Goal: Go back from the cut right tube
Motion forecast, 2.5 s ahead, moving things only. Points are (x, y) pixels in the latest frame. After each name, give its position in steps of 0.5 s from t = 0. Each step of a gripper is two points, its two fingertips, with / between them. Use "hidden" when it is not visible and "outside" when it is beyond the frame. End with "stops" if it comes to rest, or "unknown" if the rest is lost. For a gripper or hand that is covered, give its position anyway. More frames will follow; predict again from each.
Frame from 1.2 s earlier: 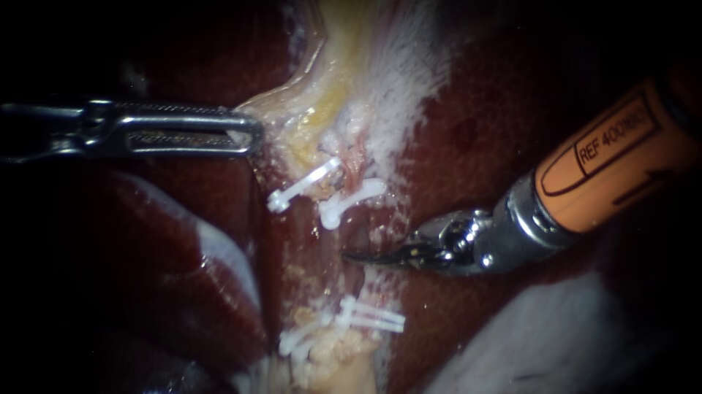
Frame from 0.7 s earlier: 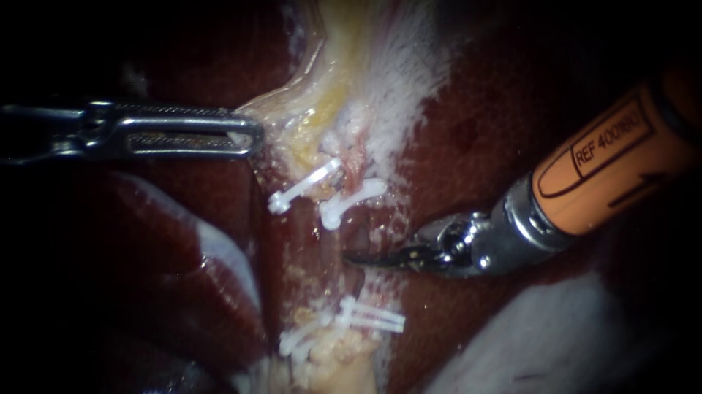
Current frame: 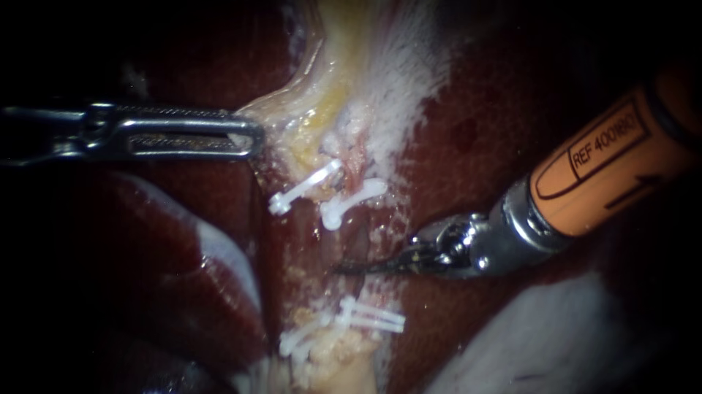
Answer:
white surgical clip: (304, 187) (301, 187) (297, 187) (299, 191) (328, 206) (350, 212)
white surgical clip: (351, 202) (350, 202) (350, 202) (353, 202) (369, 203) (376, 204)
left gripper: (259, 121)/(265, 140) (254, 120)/(260, 139) (249, 119)/(256, 137) (254, 125)/(261, 143) (287, 160)/(294, 175) (304, 178)/(311, 191)
right gripper (scissors): (332, 268)/(332, 271) (380, 250)/(382, 278) (420, 231)/(426, 278) (432, 217)/(442, 272) stops

